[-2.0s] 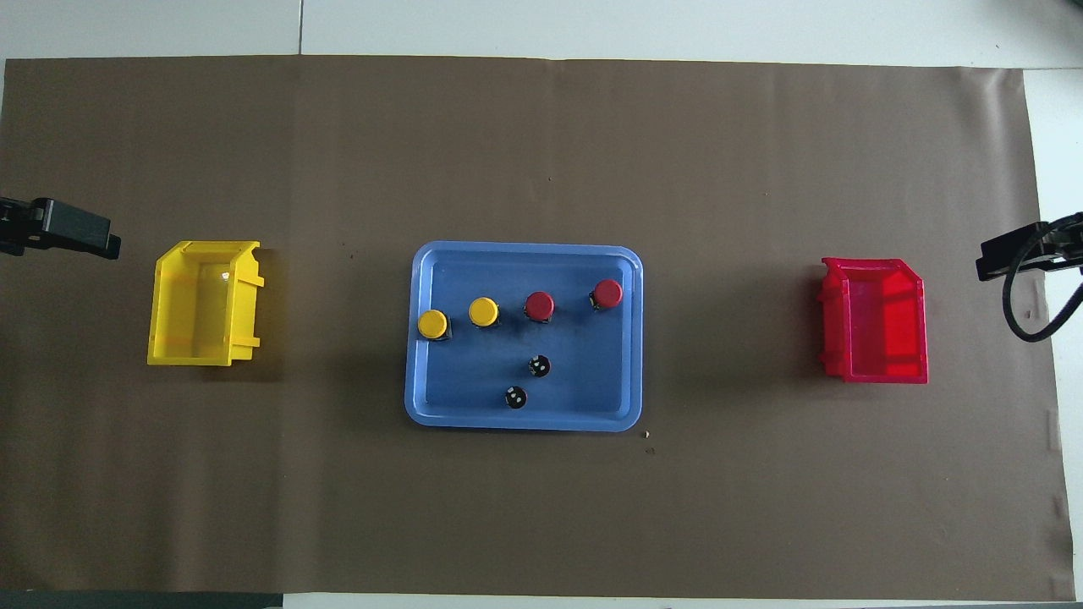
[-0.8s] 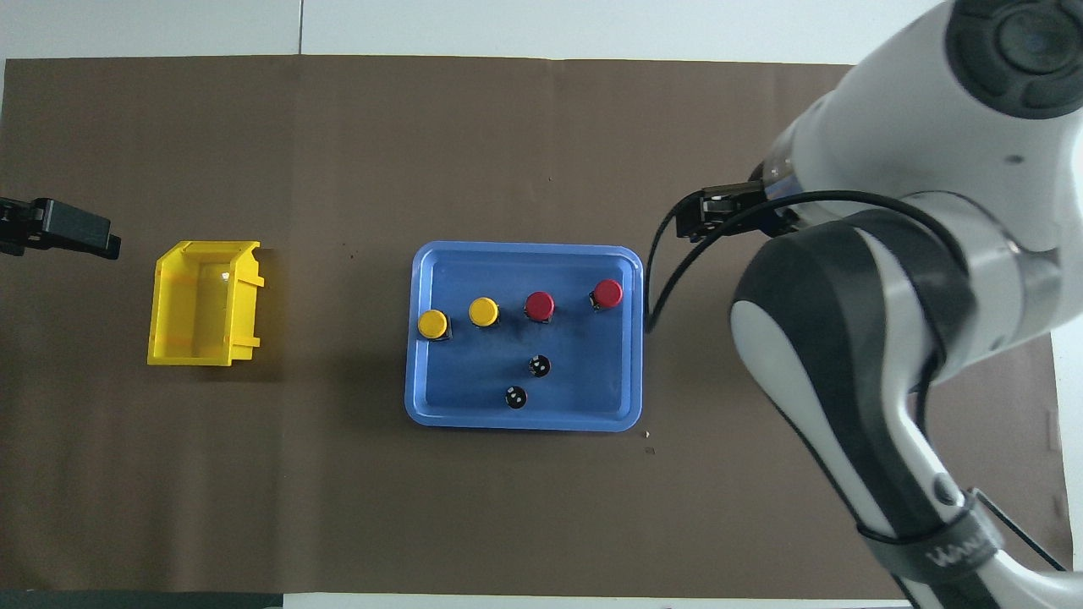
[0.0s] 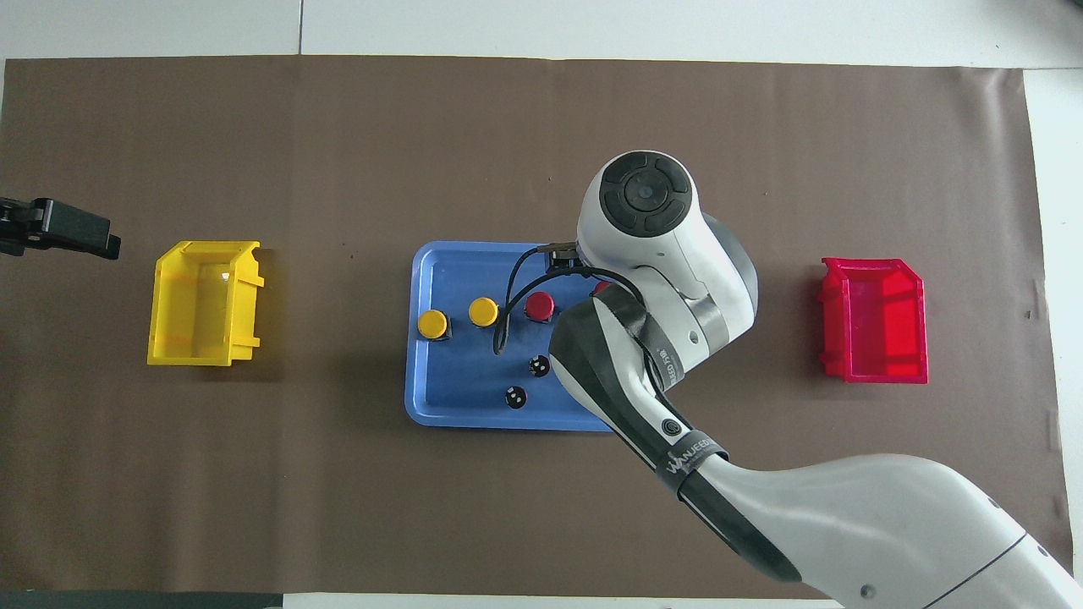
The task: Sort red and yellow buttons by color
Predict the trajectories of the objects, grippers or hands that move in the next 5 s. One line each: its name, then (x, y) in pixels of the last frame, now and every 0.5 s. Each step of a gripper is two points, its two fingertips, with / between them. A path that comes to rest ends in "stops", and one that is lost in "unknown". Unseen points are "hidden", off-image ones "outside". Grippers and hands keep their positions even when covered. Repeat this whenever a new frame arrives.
red button: (606, 294) hidden hidden hidden (888, 301) hidden hidden (871, 343) stops
yellow button: (433, 325) (433, 325) (433, 325) (433, 325) (433, 325) (433, 325) (397, 318) (247, 299) (181, 302) (200, 320) (201, 323)
robot's left gripper: (108, 247)/(18, 245) (108, 247)/(18, 245) (108, 244)/(18, 242) (345, 258)/(274, 263) (445, 307)/(396, 312) (452, 322)/(410, 327) (418, 308)/(389, 313) (195, 278)/(164, 278) (181, 294)/(152, 295) (208, 316)/(181, 317) (215, 314)/(167, 316)
robot's right gripper: (634, 265)/(572, 269) (628, 286)/(582, 289) (647, 268)/(617, 270) (865, 254)/(833, 261) (913, 293)/(885, 300) (903, 319)/(876, 327) (896, 329)/(865, 339) (960, 296)/(894, 320) (702, 261)/(627, 268) (570, 271)/(506, 273) (569, 282)/(516, 284)

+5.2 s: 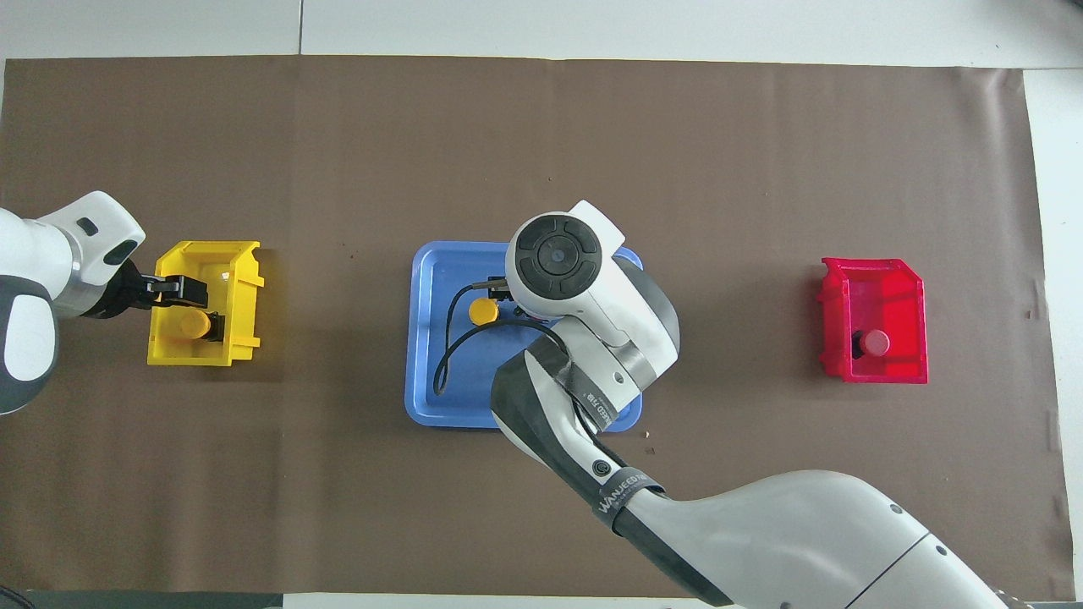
yellow button: (484, 313) (484, 313) (484, 313) (484, 313) (484, 313) (484, 312) (456, 304) (359, 292) (261, 279) (196, 274) (203, 281)
robot's left gripper: (196, 295)/(142, 296) (88, 252)/outside (178, 256)/(97, 251) (391, 267)/(321, 270) (499, 294)/(438, 300) (499, 304)/(460, 309) (470, 282)/(442, 288) (239, 218)/(206, 220) (169, 228)/(137, 226) (193, 268)/(164, 266) (203, 277)/(176, 275)
robot's right gripper: (570, 290)/(519, 292) (567, 297)/(520, 299) (554, 301)/(528, 303) (694, 247)/(667, 253) (905, 266)/(879, 275) (903, 282)/(879, 291) (896, 293)/(872, 301) (889, 295)/(861, 303) (951, 270)/(885, 292) (1075, 254)/(983, 270) outside/(998, 261)

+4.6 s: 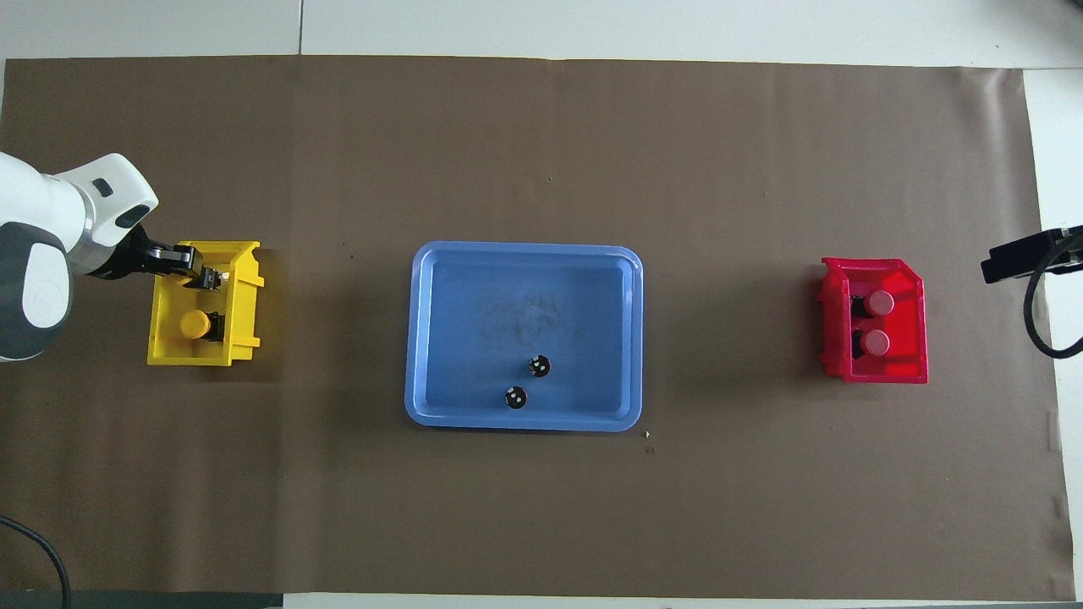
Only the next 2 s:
robot's left gripper: (194, 269)/(165, 267) (204, 277)/(177, 275) (206, 275)/(173, 273) (185, 243)/(136, 240) (131, 210)/(51, 206)

